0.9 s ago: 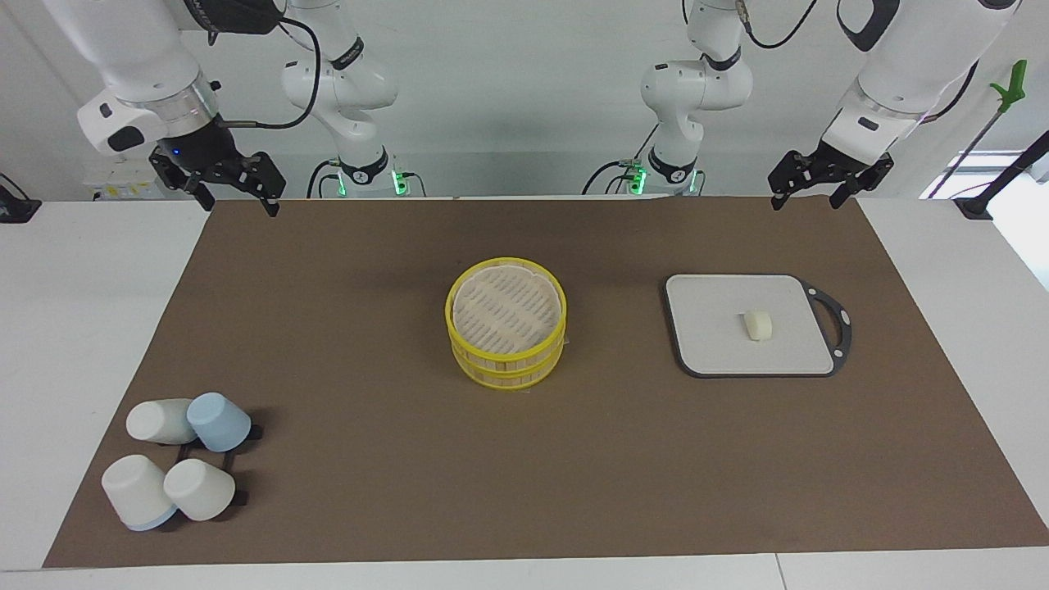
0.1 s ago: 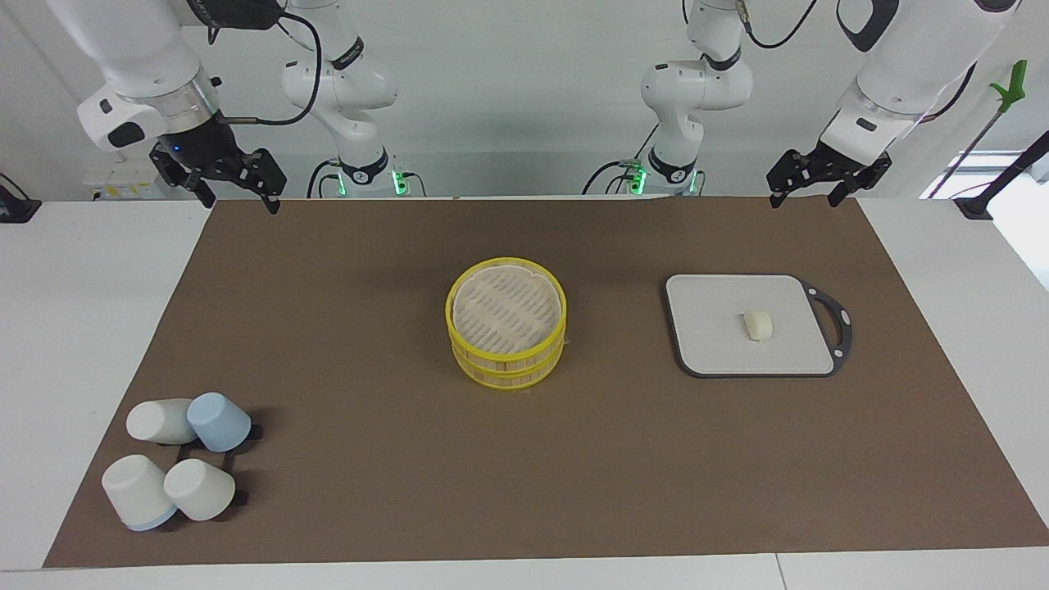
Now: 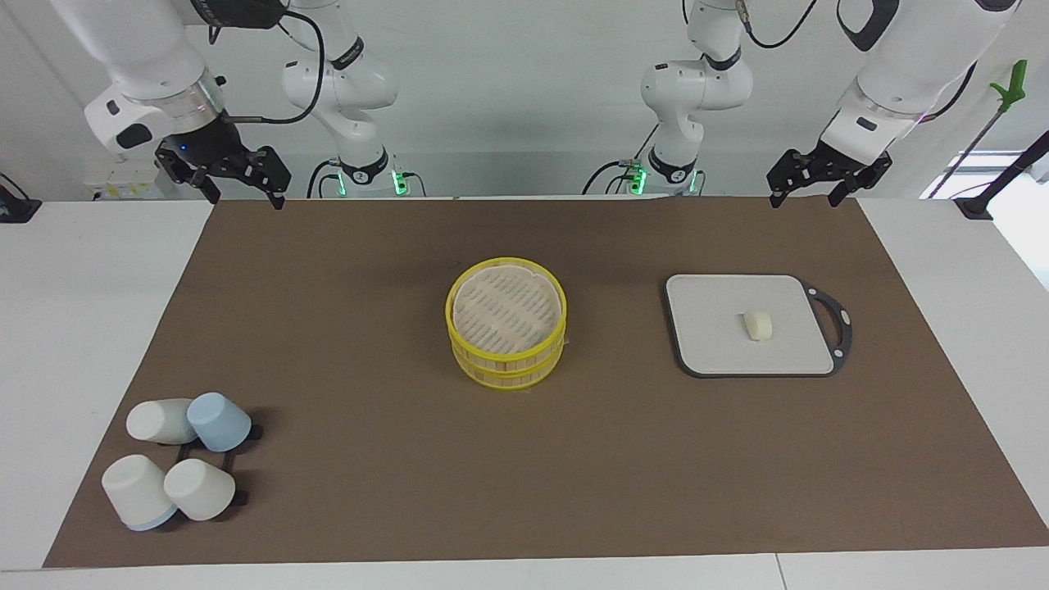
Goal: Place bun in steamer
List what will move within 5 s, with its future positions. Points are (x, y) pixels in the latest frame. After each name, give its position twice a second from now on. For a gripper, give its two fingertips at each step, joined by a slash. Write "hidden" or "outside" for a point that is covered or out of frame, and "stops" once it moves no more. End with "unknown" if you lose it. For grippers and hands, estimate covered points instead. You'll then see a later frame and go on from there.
yellow-rimmed bamboo steamer lid: (506, 313) (506, 313) (506, 313) (506, 313) (507, 313) (508, 313) (488, 308) (369, 285) (278, 266) (258, 267) (261, 271)
small white bun: (757, 325) (757, 325) (757, 325) (757, 325) (757, 325) (757, 325) (760, 327) (756, 328) (657, 319) (548, 314) (530, 326)
robot's left gripper: (778, 203)/(832, 201) (767, 222)/(818, 220) (750, 270)/(796, 270) (749, 306)/(792, 305) (747, 312)/(788, 312) (742, 320)/(780, 320) (748, 329)/(765, 329) (750, 328)/(757, 328) (625, 316)/(631, 314) (523, 319)/(530, 318) (513, 334)/(528, 331)
robot's right gripper: (221, 201)/(281, 206) (339, 215)/(398, 217) (507, 277)/(559, 282) (546, 299)/(594, 302) (543, 312)/(586, 315) (561, 311)/(571, 312) (551, 305)/(555, 305) (437, 274)/(442, 273) (336, 251)/(342, 251) (326, 255)/(331, 255) (331, 259)/(336, 258)

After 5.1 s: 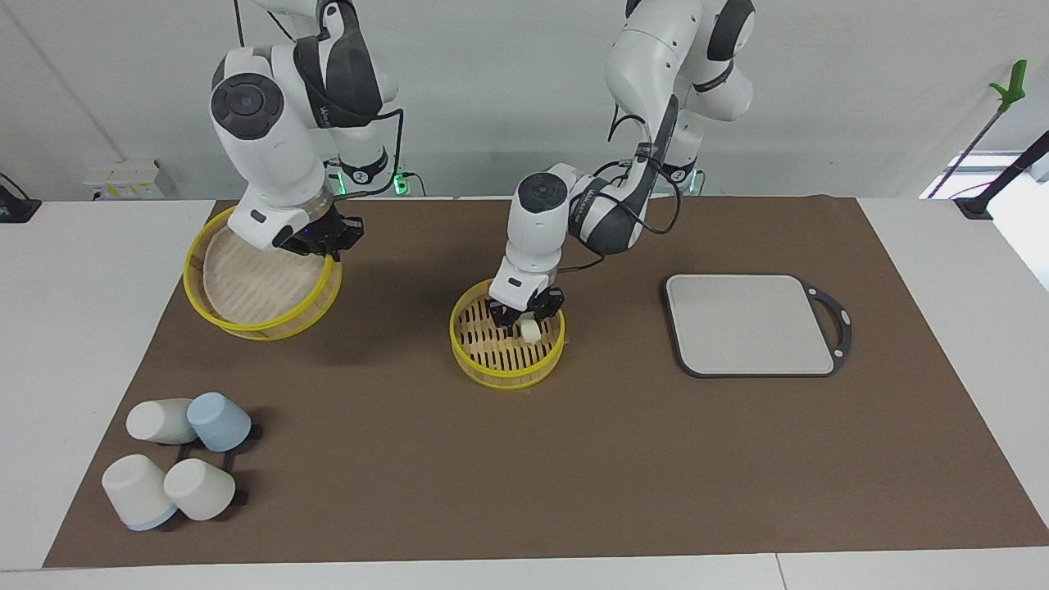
yellow-rimmed bamboo steamer lid: (262, 272) (274, 277) (360, 288) (466, 312) (507, 319) stops
robot's left gripper: (510, 334)/(532, 330) (507, 333)/(549, 324) (592, 297)/(638, 284) (751, 262)/(799, 255) (770, 240)/(819, 234) (776, 224)/(828, 220) stops
robot's right gripper: (331, 259)/(336, 258) (343, 262)/(349, 261) (413, 274)/(419, 273) (526, 301)/(530, 301) (564, 311)/(568, 311) (563, 311)/(568, 310) (559, 310)/(564, 310) (546, 312)/(570, 310) (422, 300)/(478, 304) (264, 225)/(325, 228) (253, 219)/(314, 221)

